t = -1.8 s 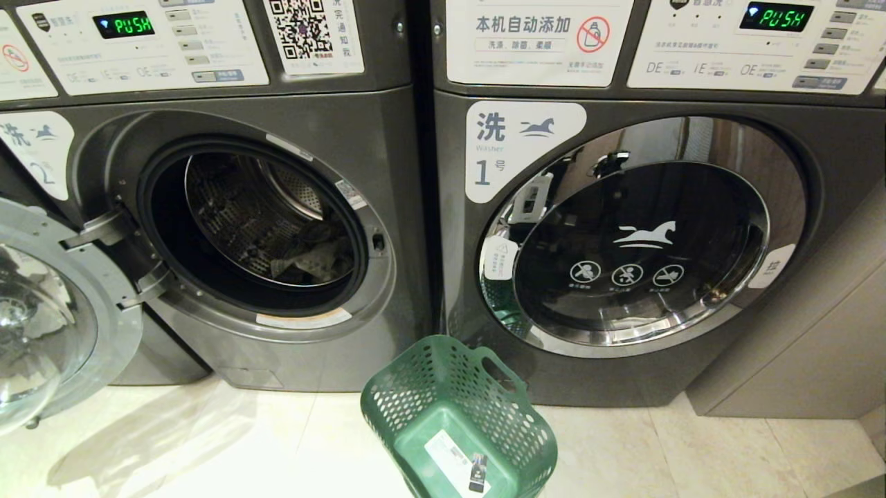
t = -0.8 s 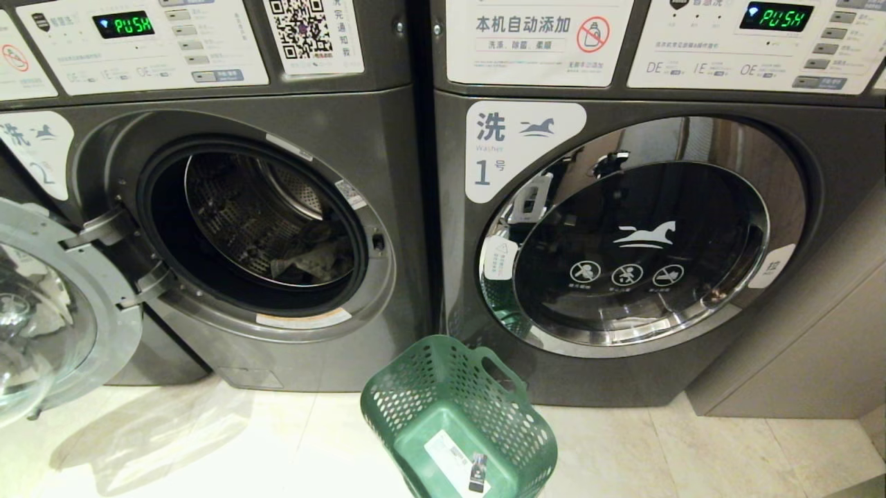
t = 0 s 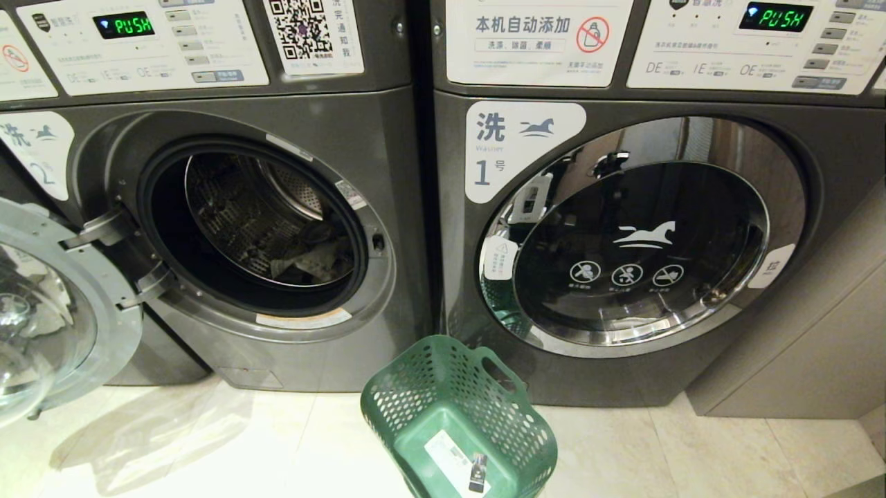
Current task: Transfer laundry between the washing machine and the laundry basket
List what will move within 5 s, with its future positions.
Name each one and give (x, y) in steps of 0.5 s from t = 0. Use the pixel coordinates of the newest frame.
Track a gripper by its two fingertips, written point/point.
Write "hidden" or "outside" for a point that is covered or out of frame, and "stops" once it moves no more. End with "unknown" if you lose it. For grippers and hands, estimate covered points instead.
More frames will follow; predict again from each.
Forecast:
faded gray denim garment: (317, 259) (338, 257) (372, 256) (403, 257) (433, 257) (464, 254) (479, 255) (486, 261) (483, 273) stops

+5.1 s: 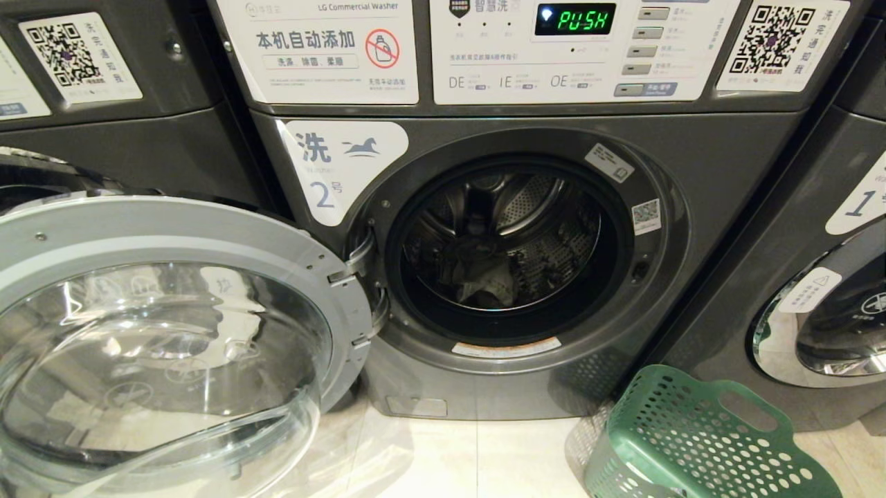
faded gray denim garment: (483, 274) (483, 274) (483, 274) (488, 268) (537, 273) (631, 291) (666, 297) (681, 298) (684, 296) stops

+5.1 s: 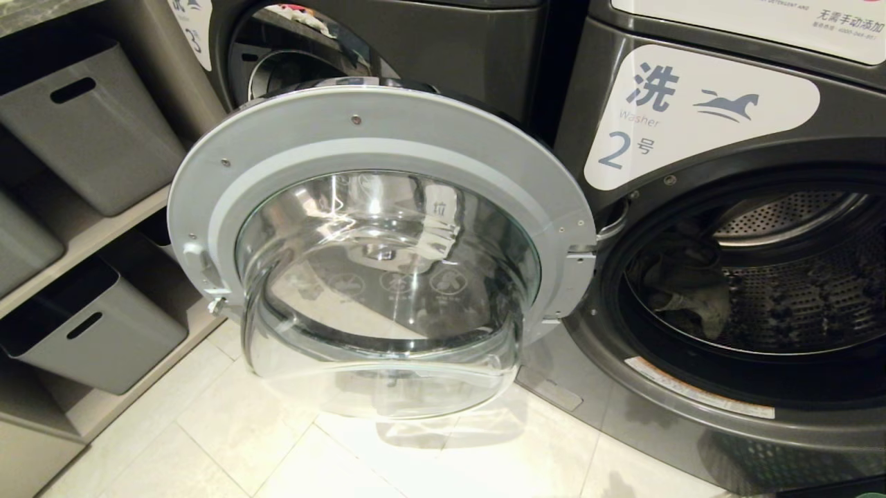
faded gray denim garment: (687, 293) (682, 292) (616, 268) stops
robot's right gripper: outside outside outside outside outside outside outside outside (770, 427)/(773, 426) (665, 345)/(677, 342) (632, 318)/(672, 310)

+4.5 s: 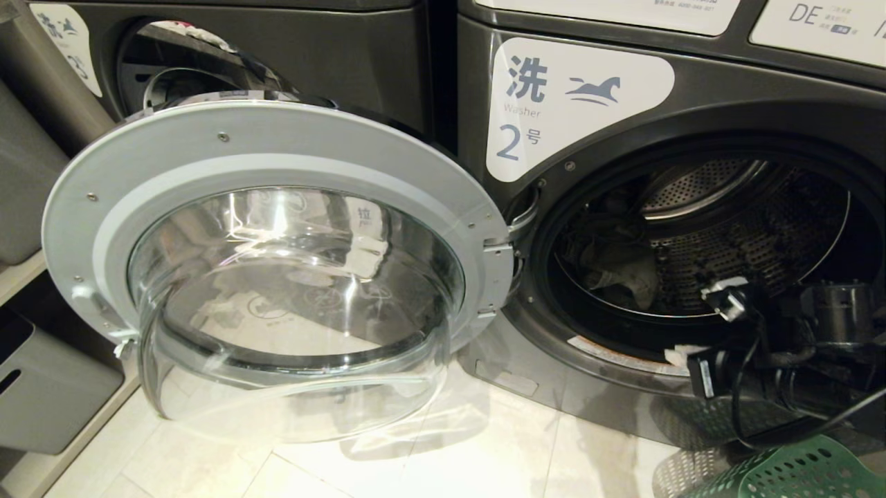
robot's right gripper: (670, 353)/(679, 351) (633, 319)/(672, 311) (622, 319)/(670, 302) (612, 309)/(662, 292) (608, 300)/(659, 283) (609, 300)/(661, 284) (608, 296)/(660, 280) (609, 295)/(661, 279) (609, 291)/(661, 275) (611, 298)/(663, 282) (617, 294)/(671, 279)

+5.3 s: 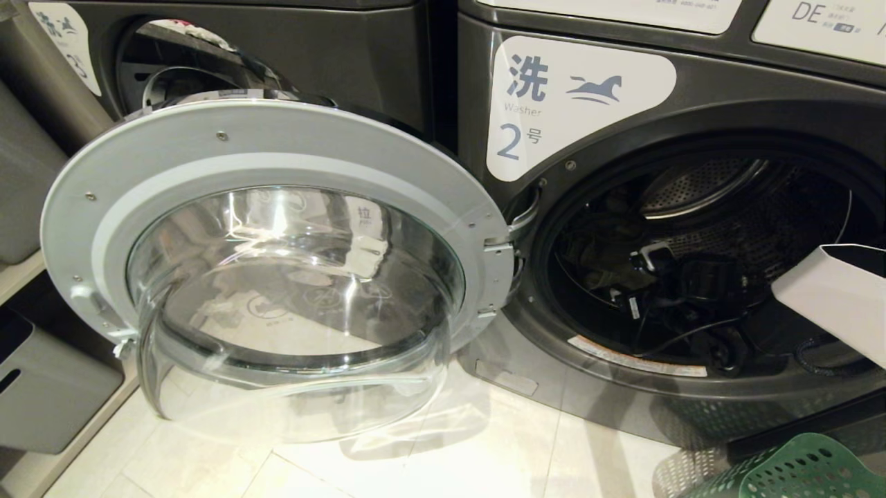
faded gray denim garment: (616, 268) (614, 268) (612, 267) (611, 263) (618, 266) (641, 289) (666, 332) (713, 360) (739, 388) stops
robot's right gripper: (615, 289)/(667, 275) (606, 282)/(656, 269) (615, 278)/(641, 272) (633, 276)/(636, 275) (660, 291)/(663, 290) (706, 305)/(709, 304) (745, 338)/(749, 337) (854, 361)/(860, 360) outside outside (869, 358)/(874, 357)

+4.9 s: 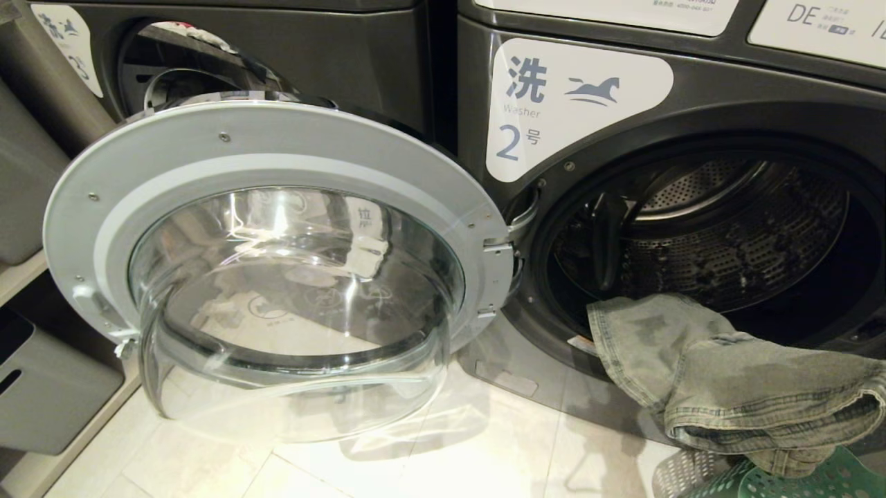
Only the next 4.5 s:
faded gray denim garment: (738, 382) (753, 402) (766, 400) (771, 381) (773, 391) (762, 386) (769, 386) (777, 409) (771, 423) (763, 409)
robot's right gripper: (872, 366)/(877, 366) outside outside outside outside outside outside outside outside outside

